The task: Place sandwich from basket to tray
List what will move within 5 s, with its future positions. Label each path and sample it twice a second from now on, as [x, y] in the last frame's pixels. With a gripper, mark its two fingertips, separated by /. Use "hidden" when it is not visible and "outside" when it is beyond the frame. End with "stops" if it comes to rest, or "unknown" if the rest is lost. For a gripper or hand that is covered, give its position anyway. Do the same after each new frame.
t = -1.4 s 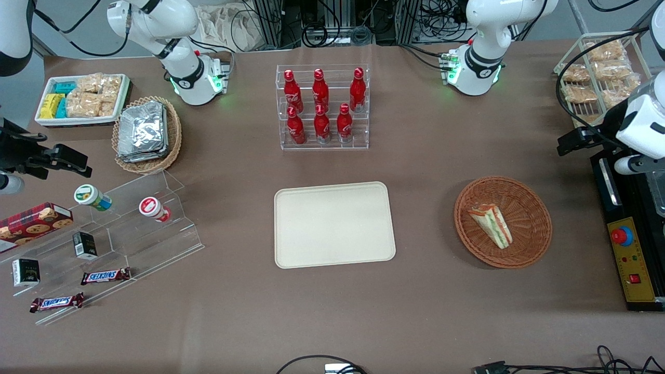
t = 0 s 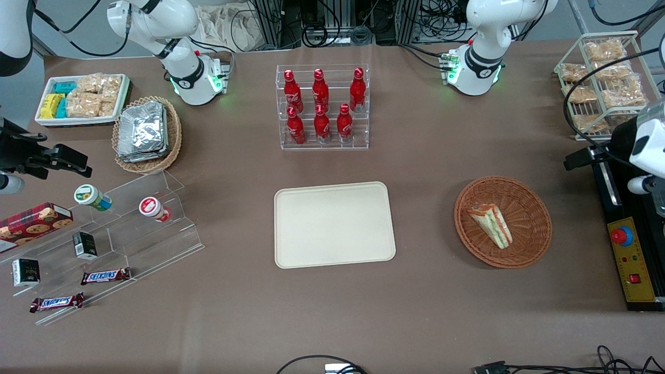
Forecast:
wrapped triangular sandwich: [492, 224] [492, 224] [492, 224] [492, 224] [492, 224] [492, 224] [493, 224] [499, 222] [480, 218] [430, 215] [392, 214]
gripper: [567, 166]/[605, 156] [547, 190]/[578, 173] [515, 218]/[541, 199] [500, 235]/[524, 216] [489, 241]/[510, 223] [479, 234]/[499, 216] [481, 229]/[495, 216] [494, 223]/[501, 215] [482, 215]/[488, 211] [425, 210]/[432, 208] [387, 211]/[393, 210]

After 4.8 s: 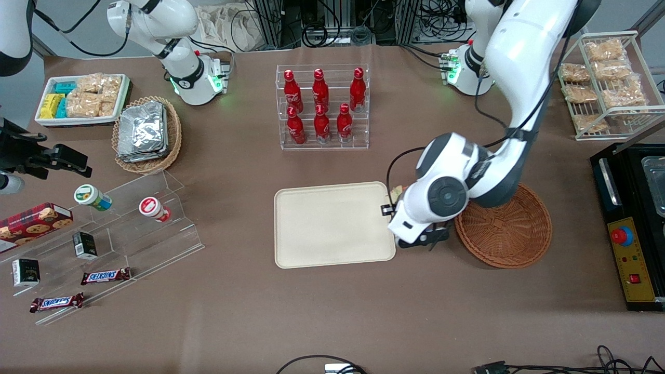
wrapped triangular sandwich: [400, 213] [386, 216] [378, 218] stops
gripper: [396, 209]/[403, 208] [381, 210]/[387, 210] [373, 213]/[378, 213] [366, 216]/[383, 216] [398, 230]/[428, 226] [492, 200]/[529, 194] [565, 162]/[611, 156] [567, 151]/[612, 144] [566, 139]/[609, 131] stops

